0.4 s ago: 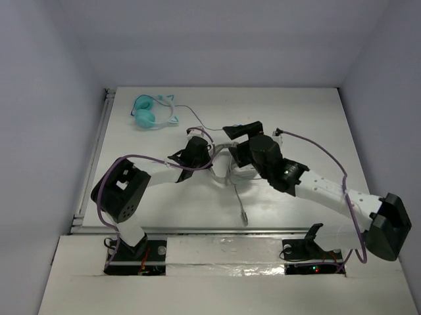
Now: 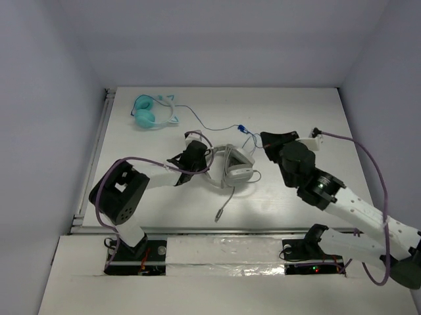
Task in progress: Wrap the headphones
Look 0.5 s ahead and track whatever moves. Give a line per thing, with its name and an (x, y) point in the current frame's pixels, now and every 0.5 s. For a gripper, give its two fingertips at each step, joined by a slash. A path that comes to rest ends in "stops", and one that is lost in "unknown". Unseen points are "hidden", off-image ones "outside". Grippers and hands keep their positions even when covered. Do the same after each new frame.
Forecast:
white headphones with cable: (228, 166) (221, 172)
robot's left gripper: (203, 164)/(206, 164) (186, 150)/(209, 147)
robot's right gripper: (263, 132)/(263, 132) (296, 136)/(307, 146)

